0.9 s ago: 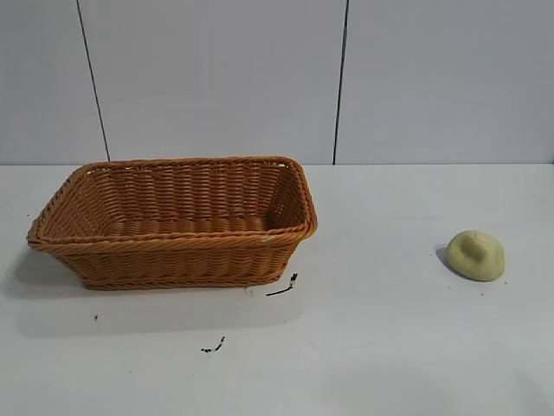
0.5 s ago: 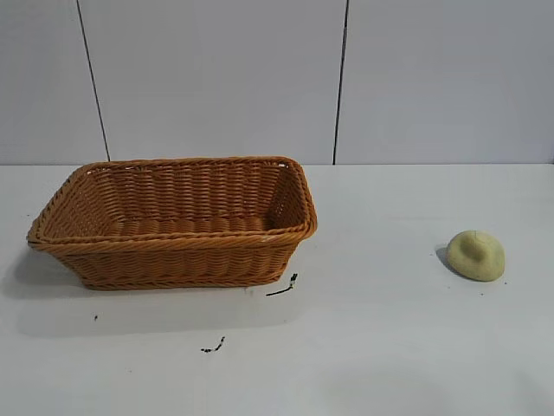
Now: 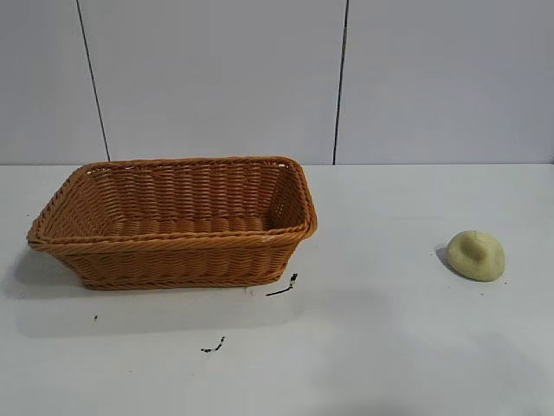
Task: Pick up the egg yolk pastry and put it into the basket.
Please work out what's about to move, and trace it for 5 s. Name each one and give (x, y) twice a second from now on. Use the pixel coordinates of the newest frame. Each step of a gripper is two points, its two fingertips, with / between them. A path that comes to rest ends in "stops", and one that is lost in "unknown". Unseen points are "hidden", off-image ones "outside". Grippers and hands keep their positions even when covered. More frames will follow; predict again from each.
pale yellow egg yolk pastry: (475, 256) (475, 256) (475, 256) (478, 246) (483, 229) (489, 117) (390, 57) (218, 141) (208, 209) (206, 222) (206, 222)
black robot gripper: outside outside (470, 206)/(551, 201) (461, 228)/(527, 223) (474, 227)/(514, 218) (484, 123)/(513, 111) (383, 62)/(409, 49) (214, 149)/(237, 134) (188, 207)/(234, 190) (200, 124)/(270, 111) (339, 88)/(409, 83)

